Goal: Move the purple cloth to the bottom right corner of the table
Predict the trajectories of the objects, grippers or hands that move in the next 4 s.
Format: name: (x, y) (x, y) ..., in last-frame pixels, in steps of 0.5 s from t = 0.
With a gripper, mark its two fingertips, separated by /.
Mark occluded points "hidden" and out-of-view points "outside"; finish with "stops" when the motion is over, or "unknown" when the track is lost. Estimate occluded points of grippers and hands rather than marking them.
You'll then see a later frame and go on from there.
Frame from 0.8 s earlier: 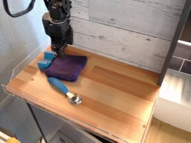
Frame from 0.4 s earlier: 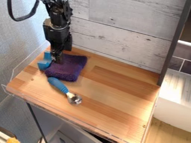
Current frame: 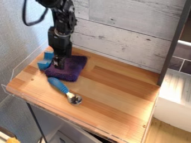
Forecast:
purple cloth: (67, 67) (67, 67) (69, 67) (93, 73) (116, 89) (125, 105) (123, 111) (119, 114) (117, 116)
black robot gripper: (61, 70)/(62, 68) (66, 72)/(67, 71) (68, 73)/(70, 71) (91, 79)/(93, 78) (112, 96)/(114, 94) (120, 112)/(122, 110) (118, 112)/(120, 110) (115, 109)/(118, 107) (114, 107)/(116, 105)

